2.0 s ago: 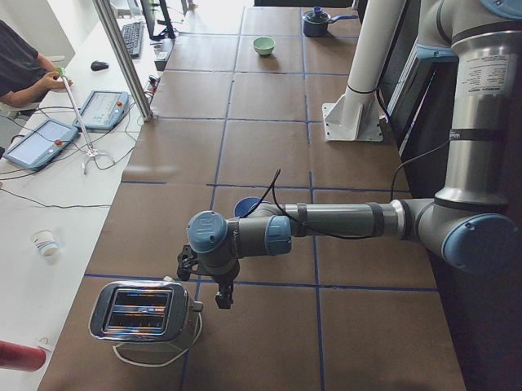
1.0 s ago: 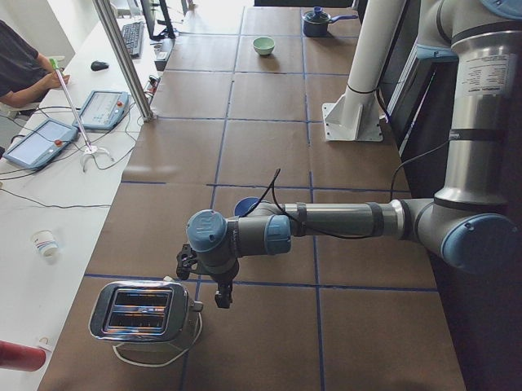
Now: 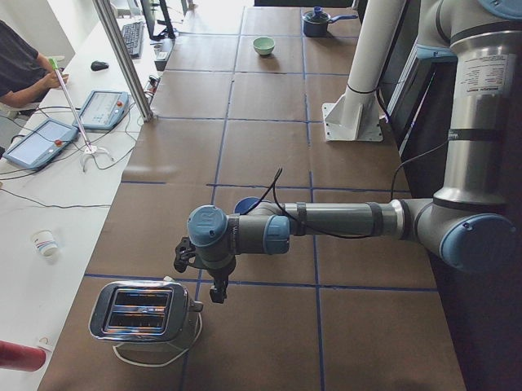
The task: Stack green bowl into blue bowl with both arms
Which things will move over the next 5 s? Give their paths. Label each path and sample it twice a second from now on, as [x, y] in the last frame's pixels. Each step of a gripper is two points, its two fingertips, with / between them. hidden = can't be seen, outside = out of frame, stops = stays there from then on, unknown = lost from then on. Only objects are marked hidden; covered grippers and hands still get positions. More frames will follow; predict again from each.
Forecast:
blue bowl: [249, 210] [249, 210] [249, 210] [249, 210] hidden hidden hidden hidden hidden hidden [255, 112]
robot's left gripper: [225, 296]/[231, 266] [219, 278]/[226, 250] [229, 253]/[232, 226] [238, 246]/[239, 222] [247, 237]/[247, 216] [251, 235]/[251, 220] [252, 224]/[252, 223] [239, 189]/[239, 188] [233, 153]/[233, 152] [245, 127]/[244, 127] [258, 121]/[258, 120]
robot's right gripper: [260, 3]/outside [254, 2]/outside [251, 2]/outside [251, 2]/outside [251, 2]/outside [251, 2]/outside [251, 3]/outside [251, 4]/[253, 0] [251, 5]/[253, 1] [251, 9]/[253, 5] [250, 16]/[252, 11]

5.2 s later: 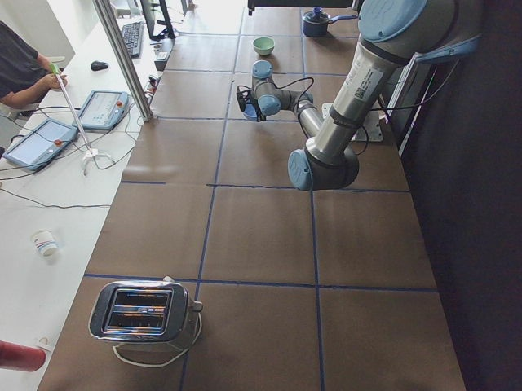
green bowl: [263, 46] [263, 46] [263, 46] [263, 46] [262, 46] [261, 46] [259, 48] [254, 58] [248, 67] [247, 79] [254, 93]
robot's left gripper: [260, 121]/[259, 120] [261, 118]/[258, 109] [258, 111]/[253, 95] [252, 116]/[248, 100] [245, 129]/[243, 112] [239, 144]/[238, 125] [236, 176]/[239, 156] [236, 199]/[240, 177] [235, 211]/[239, 189] [236, 219]/[238, 197] [235, 220]/[238, 198]
robot's right gripper: [250, 16]/[252, 12] [250, 19]/[253, 14] [252, 28]/[254, 22] [258, 39]/[259, 34] [260, 43]/[261, 38] [261, 44]/[261, 43] [259, 43]/[259, 42] [248, 44]/[248, 43] [242, 59]/[242, 59] [250, 79]/[250, 79] [260, 94]/[260, 94]

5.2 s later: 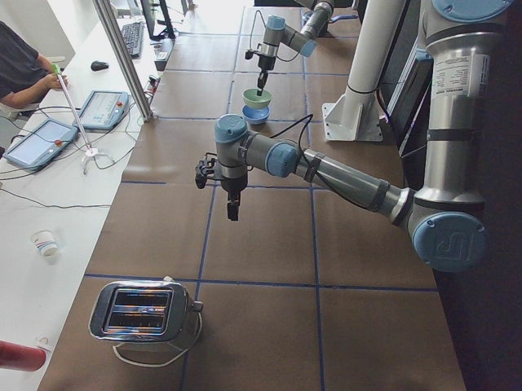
green bowl: [257, 99] [256, 105] [255, 110] stops
robot's left gripper: [235, 220]/[238, 198] [236, 221]/[238, 199] [236, 222]/[239, 199] [234, 226]/[238, 203] [230, 249]/[236, 223] [239, 269]/[245, 241] [246, 289]/[252, 260] [246, 294]/[252, 264] stops
robot's right gripper: [260, 97]/[260, 97] [257, 100]/[257, 99] [253, 98]/[256, 95] [244, 78]/[247, 72] [243, 45]/[242, 39] [255, 22]/[252, 15] [259, 16]/[256, 9] [260, 10]/[259, 5] [262, 7]/[262, 1] stops

